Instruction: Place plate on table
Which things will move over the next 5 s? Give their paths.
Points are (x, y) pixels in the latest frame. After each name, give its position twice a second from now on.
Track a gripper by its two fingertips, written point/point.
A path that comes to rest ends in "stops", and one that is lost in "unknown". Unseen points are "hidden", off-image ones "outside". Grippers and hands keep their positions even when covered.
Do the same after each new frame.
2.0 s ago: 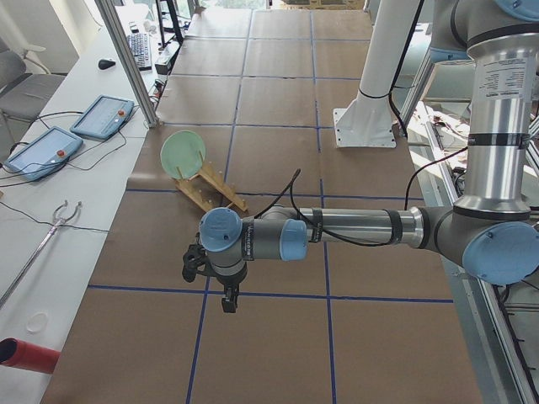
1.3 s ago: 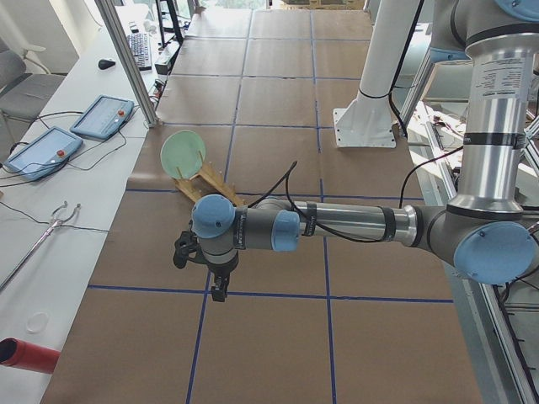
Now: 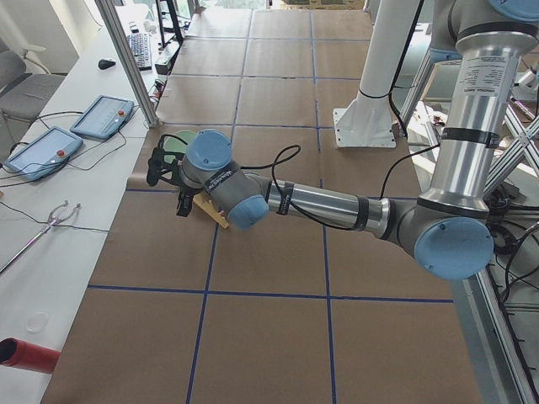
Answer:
robot's left gripper: (181, 201)/(186, 171) (183, 173)/(182, 144) (189, 158)/(182, 132) (191, 148)/(181, 124) (187, 146)/(178, 126) (184, 146)/(176, 130) (181, 143)/(177, 132) (181, 141)/(176, 131) (179, 138)/(176, 132) (178, 136)/(177, 133) (177, 134)/(177, 133)

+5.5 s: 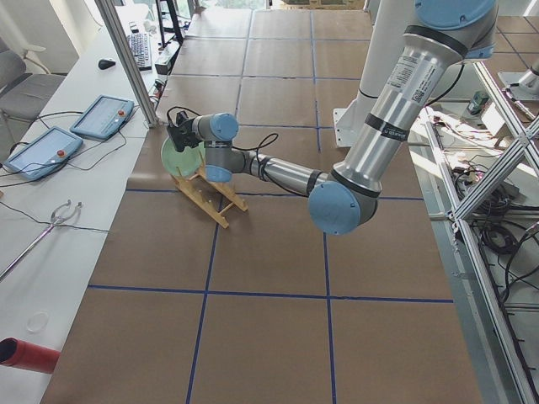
light green plate: (183, 153) (184, 151) (185, 149) (185, 147) (177, 143) (175, 135) (187, 118) (199, 101) (213, 99) (231, 118) (249, 136)
robot's left gripper: (177, 132)/(177, 131) (178, 129)/(177, 128) (180, 128)/(180, 128) (180, 126)/(180, 126) (172, 123)/(172, 122) (166, 114)/(166, 113) (173, 86)/(172, 85) (187, 66)/(187, 65) (219, 76)/(219, 76) (245, 102)/(245, 102) (256, 122)/(256, 122)

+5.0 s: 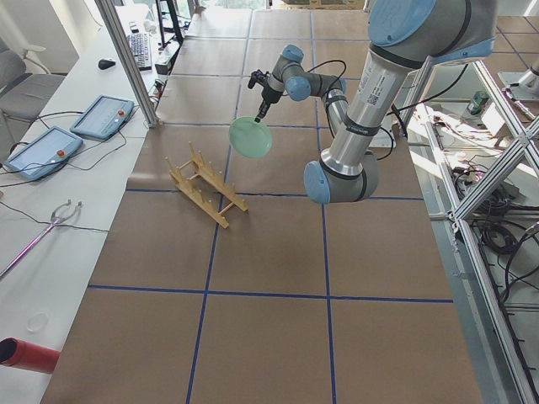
light green plate: (250, 137) (255, 146) (259, 153) stops
robot's left gripper: (257, 124)/(257, 123) (265, 137)/(265, 136) (265, 138)/(268, 134) (265, 129)/(272, 120) (249, 115)/(256, 101) (217, 122)/(226, 106) (197, 177)/(209, 158) (201, 260)/(214, 233) (222, 303)/(232, 272) (228, 306)/(235, 275) (228, 308)/(234, 276)

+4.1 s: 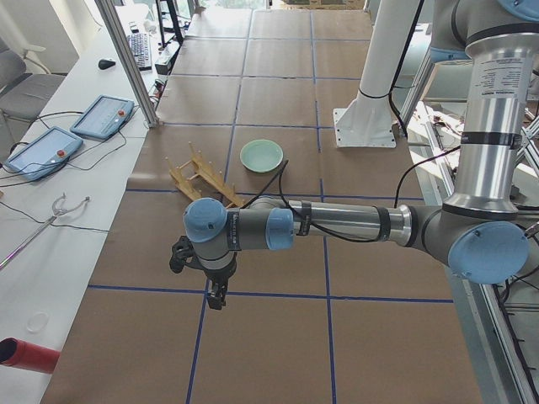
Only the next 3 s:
robot's left gripper: (223, 304)/(232, 273) (229, 306)/(235, 274) (228, 308)/(234, 276) (231, 311)/(236, 279) stops

